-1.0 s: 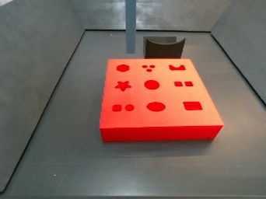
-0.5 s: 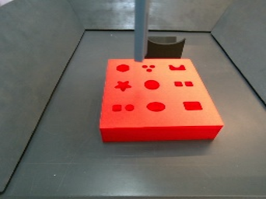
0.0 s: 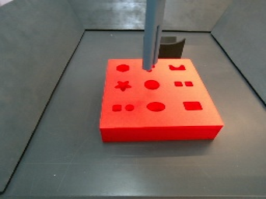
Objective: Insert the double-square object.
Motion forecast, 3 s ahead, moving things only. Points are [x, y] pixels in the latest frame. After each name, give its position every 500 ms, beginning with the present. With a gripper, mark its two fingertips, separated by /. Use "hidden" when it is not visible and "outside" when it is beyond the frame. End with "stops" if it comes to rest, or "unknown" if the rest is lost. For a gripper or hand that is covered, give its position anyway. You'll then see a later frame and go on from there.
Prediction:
blue double-square peg: [153, 27] [160, 32] [172, 41] [180, 49] [184, 48] [191, 51] [193, 57]
gripper: outside [172, 6]/[153, 2] [184, 22]/[169, 16] [190, 33]/[180, 26] [192, 32]/[184, 24] [198, 37]/[192, 29] [200, 44]/[196, 35]

